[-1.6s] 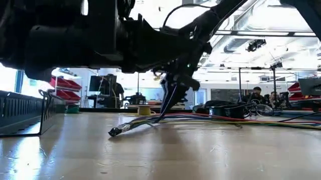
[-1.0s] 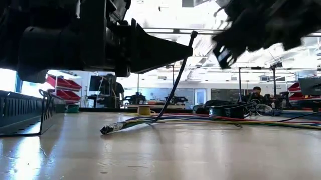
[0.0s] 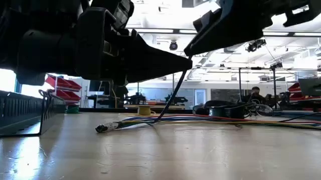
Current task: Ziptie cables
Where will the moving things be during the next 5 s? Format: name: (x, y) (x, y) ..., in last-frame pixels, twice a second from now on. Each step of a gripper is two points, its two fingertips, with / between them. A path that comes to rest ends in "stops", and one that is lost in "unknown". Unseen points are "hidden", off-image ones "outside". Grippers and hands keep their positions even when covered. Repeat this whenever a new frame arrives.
black zip tie: (173, 96) (185, 108) (198, 121) (212, 128) (237, 128) (260, 129) (235, 119) (219, 115) (207, 120) (203, 118) (202, 117)
bundle of coloured cables: (209, 120) (210, 120) (212, 120) (212, 120) (214, 120) (219, 120) stops
left gripper: (192, 66)/(192, 63) (168, 77)/(166, 77) (145, 89)/(141, 91) (140, 104)/(135, 106) (165, 112)/(161, 113) (178, 106)/(175, 107) (169, 107)/(166, 108) (170, 106)/(167, 107) (181, 89)/(179, 91) (201, 101)/(199, 99) (212, 110)/(211, 107)
right gripper: (185, 51)/(188, 55) (207, 66)/(210, 69) (229, 81)/(233, 83) (247, 94)/(251, 95) (266, 103)/(271, 104) (281, 117)/(288, 118) (243, 92)/(247, 93) (227, 85)/(233, 87) (213, 104)/(217, 105) (207, 97)/(211, 99) (204, 94)/(208, 96)

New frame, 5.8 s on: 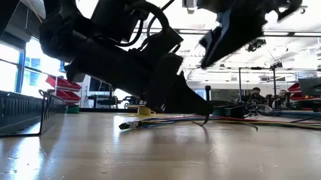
black zip tie: (206, 120) (207, 122) (207, 122) (206, 123) (201, 118) (197, 110) (201, 106) (199, 104) (199, 102) (199, 100) (197, 96)
bundle of coloured cables: (218, 120) (218, 120) (218, 120) (218, 120) (218, 120) (218, 119) (217, 118) (216, 117) (216, 116) (216, 115) (215, 113)
left gripper: (212, 111)/(212, 109) (213, 113)/(213, 111) (213, 116)/(213, 113) (212, 117)/(212, 114) (208, 104)/(208, 102) (204, 84)/(204, 81) (203, 81)/(203, 78) (200, 77)/(200, 74) (202, 77)/(202, 75) (202, 77)/(202, 74) (199, 76)/(199, 74)
right gripper: (201, 65)/(204, 69) (197, 106)/(202, 108) (191, 114)/(198, 115) (189, 116)/(194, 116) (184, 113)/(186, 114) (185, 103)/(186, 105) (191, 92)/(192, 95) (185, 89)/(186, 92) (184, 87)/(185, 91) (183, 81)/(184, 84) (182, 76)/(183, 79)

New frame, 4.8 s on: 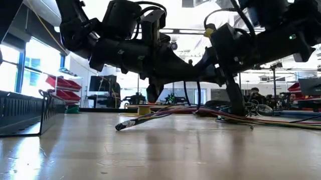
black zip tie: (199, 96) (194, 95) (194, 95) (194, 95) (193, 94) (192, 96) (191, 100) (191, 103) stops
left gripper: (202, 76)/(202, 74) (195, 75)/(195, 73) (195, 74)/(195, 72) (195, 73)/(195, 71) (195, 74)/(195, 72) (192, 79)/(192, 76) (191, 83)/(191, 81) (191, 86)/(191, 84) stops
right gripper: (182, 75)/(183, 78) (182, 76)/(183, 79) (180, 77)/(181, 81) (179, 79)/(180, 82) (178, 76)/(179, 79) (178, 72)/(179, 75) (180, 73)/(181, 80) (184, 80)/(184, 95) (181, 86)/(178, 93) (185, 75)/(181, 86) (191, 75)/(190, 85)

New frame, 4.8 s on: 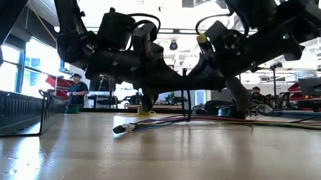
black zip tie: (189, 102) (192, 104) (190, 103) (188, 102) (186, 96) (182, 86) (179, 82) (178, 93) (175, 98) stops
bundle of coloured cables: (215, 118) (215, 119) (214, 118) (214, 117) (211, 114) (207, 109) (202, 109) (201, 117) (202, 121) stops
left gripper: (192, 86)/(192, 84) (191, 89)/(191, 85) (190, 89)/(190, 86) (189, 89)/(189, 86) (190, 82)/(191, 79) (191, 72)/(195, 68) (192, 68)/(197, 63) (197, 95)/(201, 91) (204, 119)/(208, 115) stops
right gripper: (184, 78)/(181, 87) (201, 71)/(204, 81) (192, 71)/(198, 78) (183, 71)/(192, 74) (186, 72)/(194, 75) (196, 75)/(201, 78) (204, 76)/(206, 79) (194, 68)/(201, 71) (178, 62)/(191, 66) (172, 66)/(183, 70) (171, 66)/(177, 69)

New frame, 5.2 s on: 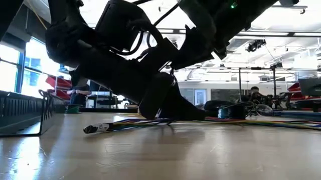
black zip tie: (174, 98) (172, 99) (171, 99) (174, 98) (178, 94) (176, 95) (175, 96) (174, 96) (174, 96) (177, 94) (192, 82)
bundle of coloured cables: (202, 121) (202, 121) (202, 120) (202, 120) (203, 119) (204, 119) (205, 120) (206, 120) (206, 120) (206, 119) (208, 113)
left gripper: (204, 118)/(209, 115) (201, 117)/(211, 115) (196, 108)/(206, 108) (182, 80)/(182, 78) (183, 71)/(184, 68) (184, 72)/(185, 69) (185, 72)/(186, 69) (185, 73)/(187, 70) (185, 73)/(187, 70) (184, 73)/(186, 70) (183, 78)/(185, 75)
right gripper: (171, 66)/(175, 69) (177, 69)/(180, 72) (182, 71)/(185, 74) (187, 70)/(190, 73) (193, 62)/(197, 64) (193, 57)/(196, 59) (192, 51)/(195, 54) (191, 49)/(194, 52) (187, 58)/(190, 61) (184, 65)/(188, 68) outside

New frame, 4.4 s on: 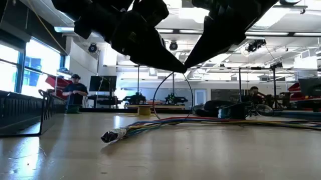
black zip tie: (174, 96) (189, 84) (204, 72) (226, 77) (222, 70) (223, 79) (209, 92) (192, 106) (190, 108) (193, 107) (193, 107)
bundle of coloured cables: (206, 120) (208, 115) (210, 109) (210, 109) (210, 107) (210, 107) (210, 111) (210, 120) stops
left gripper: (185, 73)/(187, 69) (183, 77)/(185, 74) (182, 82)/(184, 78) (181, 89)/(184, 85) (182, 86)/(185, 83) (183, 86)/(186, 82) (179, 91)/(182, 88) (170, 88)/(173, 84) (121, 88)/(126, 85) (61, 90)/(68, 89) (57, 102)/(67, 104)
right gripper: (184, 65)/(188, 68) outside outside outside (193, 72)/(198, 76) (196, 81)/(201, 86) outside outside outside (281, 21)/(287, 26) (280, 19)/(286, 24)

